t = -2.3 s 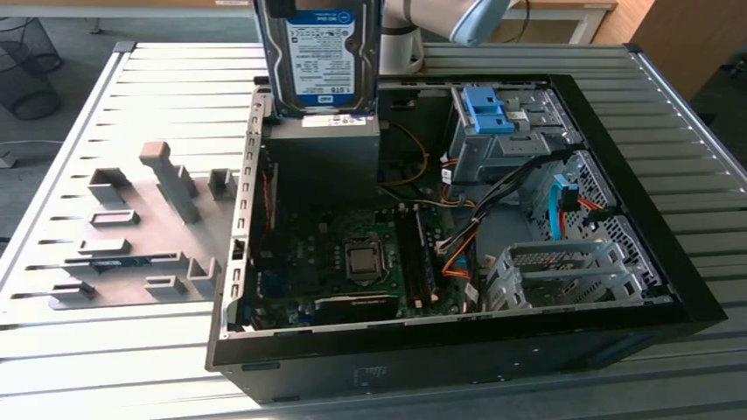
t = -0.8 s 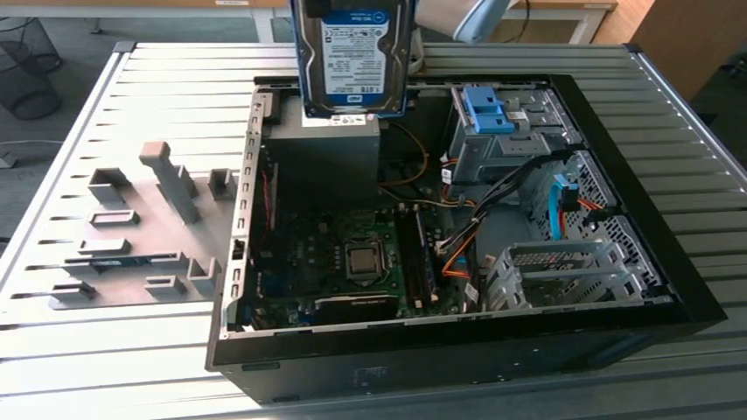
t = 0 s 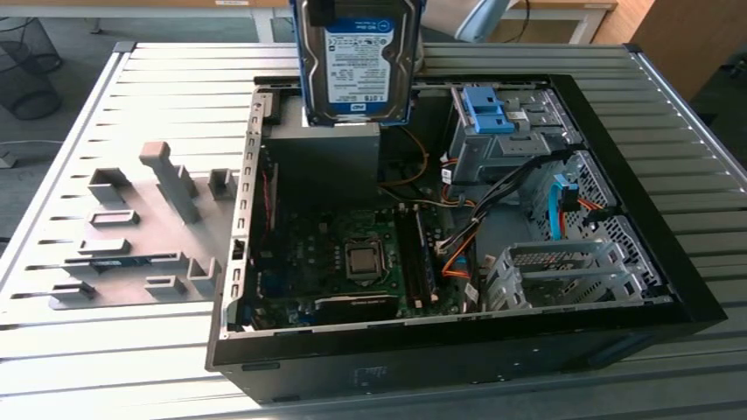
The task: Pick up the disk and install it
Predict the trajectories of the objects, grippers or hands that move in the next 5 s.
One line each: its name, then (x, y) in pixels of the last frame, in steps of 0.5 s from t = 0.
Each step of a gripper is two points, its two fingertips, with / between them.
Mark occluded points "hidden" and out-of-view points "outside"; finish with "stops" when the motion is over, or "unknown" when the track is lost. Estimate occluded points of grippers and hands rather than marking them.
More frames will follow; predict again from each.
hard disk in blue caddy: (357, 52) (360, 56) (365, 59) (374, 60) (383, 62) (392, 63) (400, 64) (404, 70) (406, 74) (410, 76) (414, 77)
gripper: (321, 12)/(321, 27) (322, 16)/(322, 32) (324, 19)/(324, 35) (331, 21)/(332, 37) (346, 22)/(347, 38) (358, 23)/(360, 40) (362, 25)/(364, 42) (365, 32)/(367, 49) (367, 37)/(369, 55) (373, 37)/(375, 55) (376, 37)/(378, 55)

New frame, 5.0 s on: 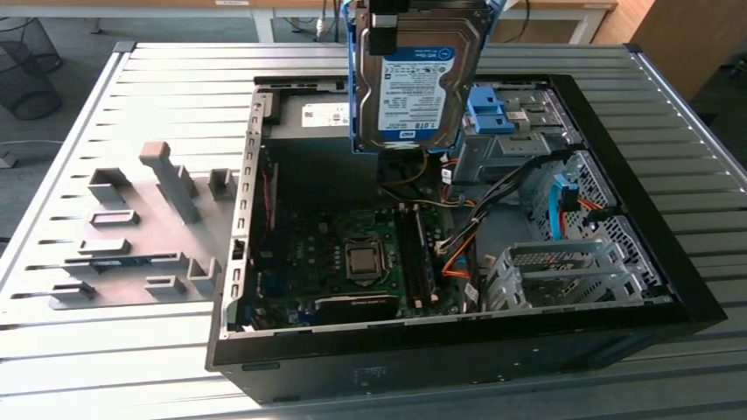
hard disk in blue caddy: (414, 77) (416, 78) (417, 78) (417, 78) (417, 79) (418, 81) (420, 90) (422, 99) (423, 103) stops
gripper: (376, 37)/(378, 55) (377, 38)/(379, 56) (377, 39)/(379, 57) (377, 39)/(379, 57) (377, 39)/(380, 57) (377, 42)/(380, 60) (379, 51)/(382, 69) (380, 60)/(384, 80) stops

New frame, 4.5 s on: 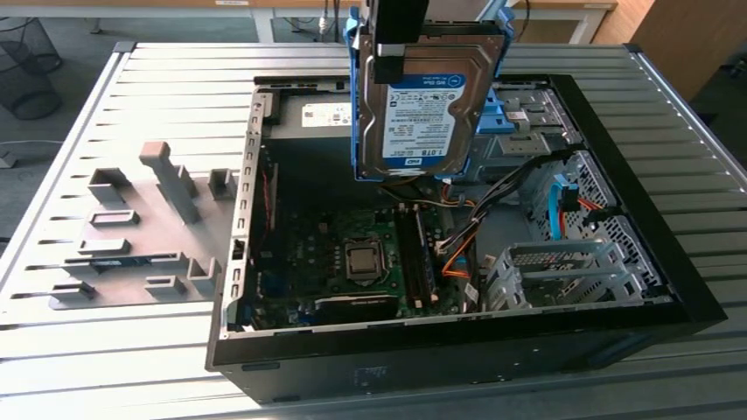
hard disk in blue caddy: (424, 104) (424, 106) (425, 107) (440, 117) (456, 126) (472, 136) (485, 150) (497, 164) (510, 169) (528, 176) (545, 181)
gripper: (381, 63)/(384, 83) (381, 63)/(384, 83) (382, 67)/(385, 88) (385, 83)/(388, 105) (398, 92)/(402, 116) (428, 93)/(434, 116) (436, 109)/(443, 134) (446, 125)/(454, 152) (464, 131)/(473, 157) (487, 134)/(497, 161) (498, 151)/(509, 179)

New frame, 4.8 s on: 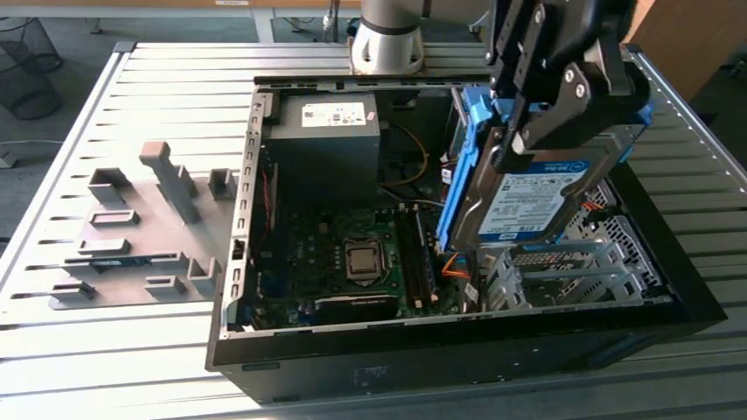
hard disk in blue caddy: (538, 180) (554, 183) (571, 186) (587, 190) (601, 193) (608, 194) (615, 196) stops
gripper: (494, 143)/(505, 171) (508, 153)/(520, 181) (532, 154)/(546, 182) (557, 154)/(571, 181) (570, 155)/(585, 183) (580, 157)/(596, 184) (586, 158)/(602, 186) (591, 160)/(607, 187) (591, 160)/(607, 187) (588, 161)/(604, 188) (587, 165)/(602, 191)

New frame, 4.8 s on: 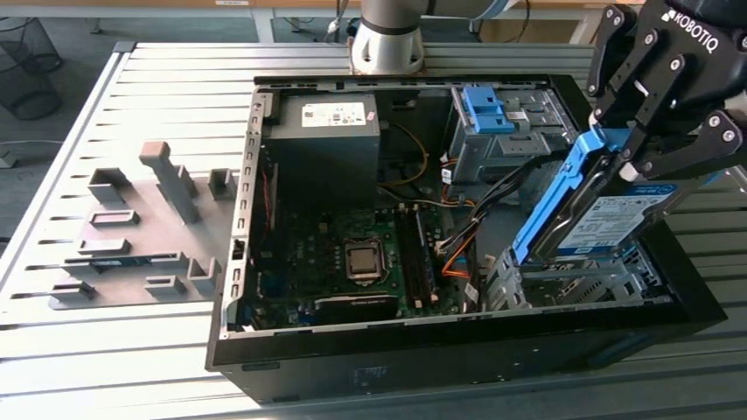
hard disk in blue caddy: (616, 199) (614, 202) (612, 205) (610, 208) (608, 210) (608, 211) (607, 212) (575, 247) (551, 273) stops
gripper: (588, 163)/(603, 190) (585, 167)/(600, 194) (583, 171)/(598, 197) (581, 173)/(596, 200) (580, 175)/(594, 202) (580, 175)/(594, 202) (579, 175)/(594, 204) (573, 180)/(590, 213) (569, 187)/(586, 220) (566, 197)/(581, 228) (566, 215)/(572, 227)

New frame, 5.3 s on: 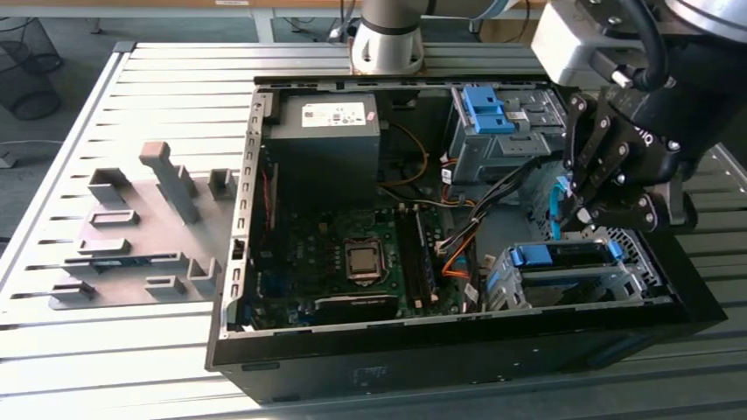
gripper: (567, 225)/(567, 227) (563, 232)/(563, 233) (559, 238)/(560, 239) (556, 243)/(556, 243) (555, 242)/(556, 243) (555, 241)/(555, 242) (555, 241)/(555, 241) (554, 240)/(555, 241) (554, 239)/(554, 240) (554, 239)/(555, 240) (567, 239)/(567, 239)

